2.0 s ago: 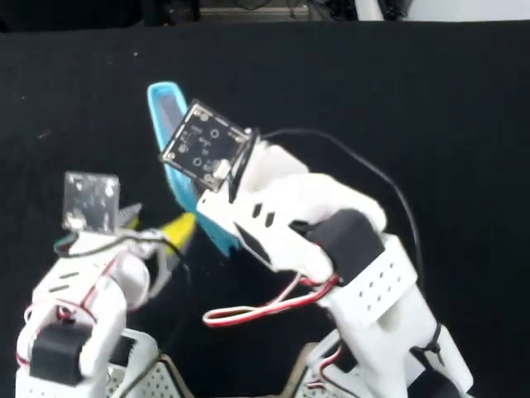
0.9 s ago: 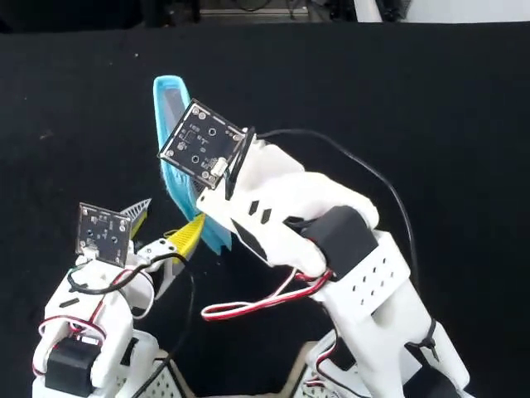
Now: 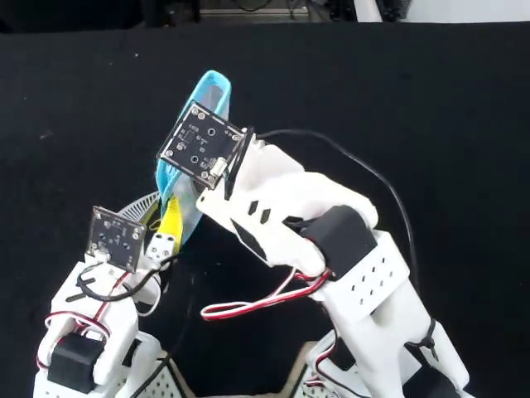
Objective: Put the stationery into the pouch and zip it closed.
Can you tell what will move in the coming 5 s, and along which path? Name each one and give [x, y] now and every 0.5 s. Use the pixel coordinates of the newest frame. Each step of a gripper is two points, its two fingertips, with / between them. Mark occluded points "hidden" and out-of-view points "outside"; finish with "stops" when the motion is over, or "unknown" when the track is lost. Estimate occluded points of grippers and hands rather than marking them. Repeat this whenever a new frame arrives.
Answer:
translucent blue-trimmed zipper pouch: [195, 162] [205, 171] [210, 174] [216, 176] [231, 186] [254, 200] [277, 215] [286, 221] [285, 222] [277, 221] [262, 219]
left gripper: [162, 192]/[173, 196] [177, 206]/[186, 212] [180, 208]/[187, 215] [181, 209]/[189, 215] [172, 200]/[180, 205] [156, 186]/[163, 190] [140, 172]/[145, 175] [154, 195]/[159, 197] [175, 223]/[180, 226] [165, 221]/[170, 223] [138, 227]/[143, 228]
right gripper: [193, 179]/[198, 174] [219, 183]/[223, 178] [249, 151]/[254, 146] [278, 125]/[283, 121] [302, 124]/[315, 118] [324, 136]/[350, 126] [346, 149]/[384, 134] [364, 174]/[391, 164] [370, 195]/[381, 192] [361, 206]/[369, 204] [351, 214]/[358, 212]

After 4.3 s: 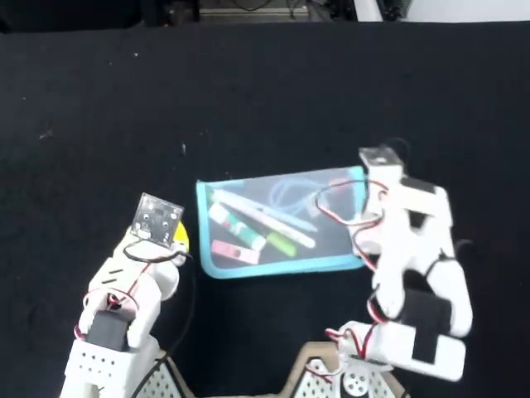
translucent blue-trimmed zipper pouch: [283, 222] [268, 220] [252, 218] [237, 216] stops
left gripper: [176, 219]/[181, 221] [149, 224]/[154, 226] [123, 230]/[128, 231] [96, 235]/[101, 236] [80, 241]/[85, 241] [65, 247]/[70, 246] [63, 253]/[68, 251] stops
right gripper: [365, 203]/[373, 201] [355, 211]/[362, 209] [345, 218]/[351, 216] [335, 226]/[340, 224] [341, 230]/[347, 228] [347, 234]/[353, 233] stops

